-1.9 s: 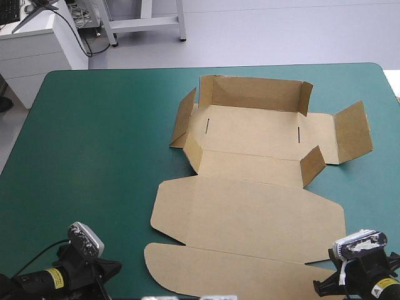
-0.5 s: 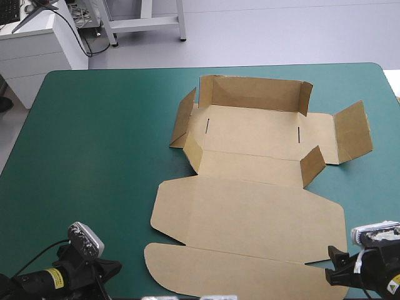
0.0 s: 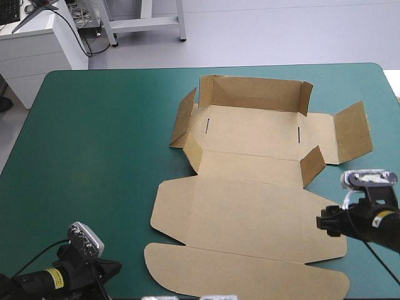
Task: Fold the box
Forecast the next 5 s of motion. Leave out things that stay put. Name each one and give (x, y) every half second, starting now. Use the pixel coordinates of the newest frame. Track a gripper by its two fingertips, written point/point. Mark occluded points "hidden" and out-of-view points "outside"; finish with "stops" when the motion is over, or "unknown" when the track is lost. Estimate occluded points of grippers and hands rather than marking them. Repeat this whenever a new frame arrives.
brown cardboard box: (254, 189) (254, 189) (254, 189) (254, 189) (258, 189) (236, 185) (216, 182) (219, 191) (220, 194) stops
left gripper: (120, 263)/(121, 266) (119, 263)/(121, 266) (119, 263)/(120, 266) (118, 262)/(119, 266) (121, 259)/(123, 262) (122, 242)/(123, 246) (116, 218)/(118, 222) (111, 208)/(113, 212) (111, 206)/(112, 210) (110, 203)/(112, 207) (109, 199)/(111, 203)
right gripper: (323, 212)/(334, 209) (312, 174)/(334, 168) (304, 163)/(333, 163) (304, 165)/(319, 164) (304, 160)/(309, 160) (266, 142)/(269, 140) (228, 130)/(229, 126) (218, 136)/(218, 132) (216, 137)/(218, 126) (218, 135)/(222, 119) (253, 99)/(266, 95)

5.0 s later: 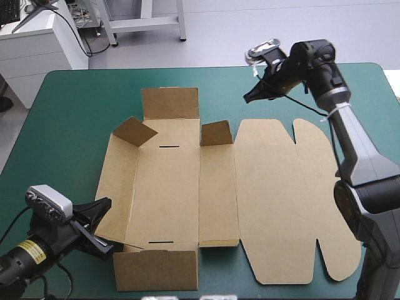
left gripper: (109, 199)/(111, 202) (119, 179)/(121, 183) (126, 165)/(128, 168) (131, 152)/(133, 156) (127, 159)/(125, 163) (117, 174)/(111, 178) (110, 189)/(100, 194) (125, 202)/(108, 211) (125, 204)/(111, 214) (118, 201)/(115, 203) (117, 177)/(114, 177)
right gripper: (254, 99)/(266, 94) (295, 110)/(310, 112) (318, 148)/(334, 150) (333, 198)/(349, 197) (339, 213)/(355, 212) (342, 214)/(357, 213) (344, 214)/(359, 214) (344, 214)/(359, 214) (344, 214)/(359, 214) (344, 213)/(359, 213) (343, 210)/(359, 210)

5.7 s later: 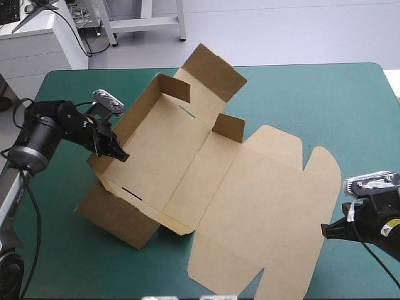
brown cardboard box: (216, 186) (214, 192) (222, 201) (221, 210) (224, 214) (224, 215) (224, 215) (224, 215) (221, 215) (218, 216) (215, 216)
left gripper: (116, 141)/(114, 139) (151, 123)/(149, 119) (170, 132)/(169, 128) (178, 138)/(178, 133) (187, 148)/(187, 143) stops
right gripper: (343, 206)/(358, 205) (343, 204)/(358, 204) (343, 204)/(358, 204) (343, 203)/(358, 203) (343, 193)/(359, 194) (336, 159)/(356, 159) (315, 127)/(336, 123) (295, 124)/(318, 121) (294, 138)/(313, 138) (292, 153)/(305, 159) (288, 168)/(296, 177)

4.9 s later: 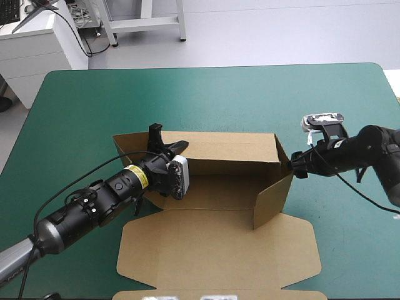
brown cardboard box: (215, 216) (214, 216) (213, 216) (212, 216) (210, 216) (216, 215) (237, 208) stops
left gripper: (188, 148)/(188, 143) (188, 148)/(188, 143) (188, 148)/(188, 143) (188, 148)/(188, 144) (189, 149)/(189, 144) (192, 150)/(191, 141) (210, 161)/(205, 139) (215, 185)/(214, 180) (171, 158)/(170, 155) (113, 136)/(112, 132) (93, 138)/(93, 135)
right gripper: (290, 165)/(298, 175) (281, 179)/(289, 185) (274, 181)/(284, 185) (268, 175)/(281, 178) (262, 169)/(278, 172) (270, 162)/(280, 163) (278, 152)/(286, 151) (280, 152)/(288, 151) (280, 153)/(287, 152) (279, 154)/(287, 152) (278, 149)/(286, 147)

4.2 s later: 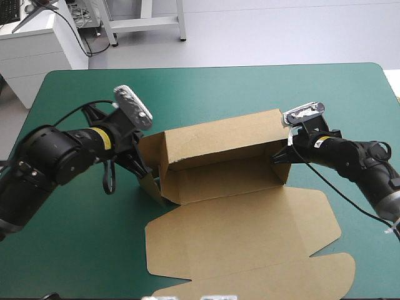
brown cardboard box: (238, 210) (238, 210) (239, 208) (240, 206) (235, 208) (229, 210) (229, 210) (229, 210) (229, 210) (239, 201) (257, 184)
left gripper: (141, 136)/(139, 133) (94, 136)/(94, 132) (92, 140)/(92, 137) (92, 145)/(92, 142) (91, 146)/(91, 143) (91, 145)/(91, 141) (91, 145)/(91, 141) (91, 145)/(91, 141) (91, 145)/(91, 141) (91, 146)/(91, 142) (91, 148)/(91, 145)
right gripper: (279, 154)/(287, 152) (279, 154)/(287, 152) (278, 145)/(286, 144) (276, 136)/(284, 135) (273, 132)/(281, 132) (271, 132)/(283, 130) (278, 127)/(295, 124) (274, 135)/(295, 132) (272, 146)/(286, 143) (288, 138)/(296, 136) (313, 120)/(322, 119)

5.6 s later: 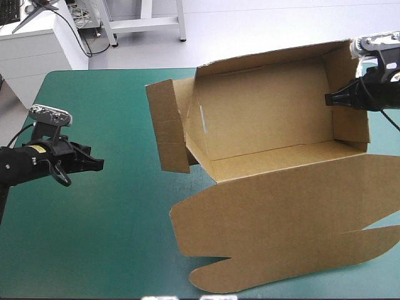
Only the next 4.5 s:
brown cardboard box: (280, 163) (276, 165) (272, 168) (270, 170) (268, 171) (266, 172) (255, 162) (248, 154) (239, 148) (230, 149)
left gripper: (91, 151)/(91, 148) (111, 151)/(111, 147) (132, 150)/(132, 146) (143, 146)/(142, 141) (152, 141)/(149, 135) (161, 137)/(157, 129) (165, 134)/(158, 126) (177, 128)/(162, 121) (179, 112)/(158, 109) (164, 104)/(154, 103)
right gripper: (345, 98)/(355, 96) (342, 100)/(352, 98) (339, 102)/(349, 100) (336, 103)/(346, 101) (332, 104)/(342, 102) (328, 105)/(338, 103) (312, 98)/(322, 96) (302, 92)/(312, 91) (293, 88)/(302, 88) (286, 89)/(296, 89)

